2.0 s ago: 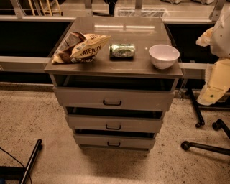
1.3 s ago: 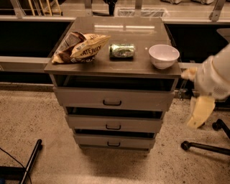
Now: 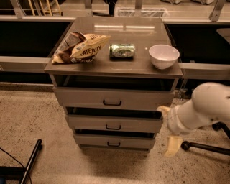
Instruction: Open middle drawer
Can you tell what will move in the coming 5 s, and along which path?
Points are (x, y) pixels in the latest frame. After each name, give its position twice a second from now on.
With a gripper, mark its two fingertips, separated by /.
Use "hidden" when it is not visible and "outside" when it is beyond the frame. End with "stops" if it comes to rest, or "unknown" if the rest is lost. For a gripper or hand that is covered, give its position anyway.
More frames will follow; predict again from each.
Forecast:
robot gripper: (157, 109)/(166, 156) (152, 119)/(162, 163) (148, 120)/(157, 162) (144, 125)/(154, 166) (142, 125)/(152, 163) (141, 121)/(151, 157) (143, 117)/(150, 151) (144, 115)/(150, 146) (144, 115)/(148, 141) (144, 116)/(146, 135) (144, 118)/(146, 135)

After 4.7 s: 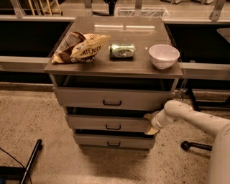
grey wooden drawer with black handle: (114, 121) (113, 124) (113, 127) (113, 130) (112, 134) (112, 136) stops
robot gripper: (144, 116)/(145, 134) (144, 120)/(146, 138) (144, 125)/(147, 145) (144, 133)/(148, 151) (144, 141)/(148, 156) (144, 144)/(148, 155) (144, 138)/(146, 142) (141, 137)/(143, 140) (138, 136)/(140, 139) (138, 141)/(140, 144) (139, 146)/(141, 149)

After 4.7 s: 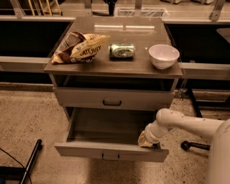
grey wooden drawer with black handle: (112, 136) (112, 138) (112, 139) (112, 139) (112, 139) (112, 140) (111, 142) (111, 144) (111, 148) (110, 150) (110, 150)
robot gripper: (138, 143)/(140, 146) (139, 147)/(141, 150) (140, 149)/(141, 152) (137, 146)/(139, 149) (135, 147)/(137, 149) (133, 150)/(135, 152) (133, 154)/(136, 156) (136, 160)/(140, 162) (139, 168)/(143, 170) (141, 170)/(145, 173) (144, 163)/(148, 166)

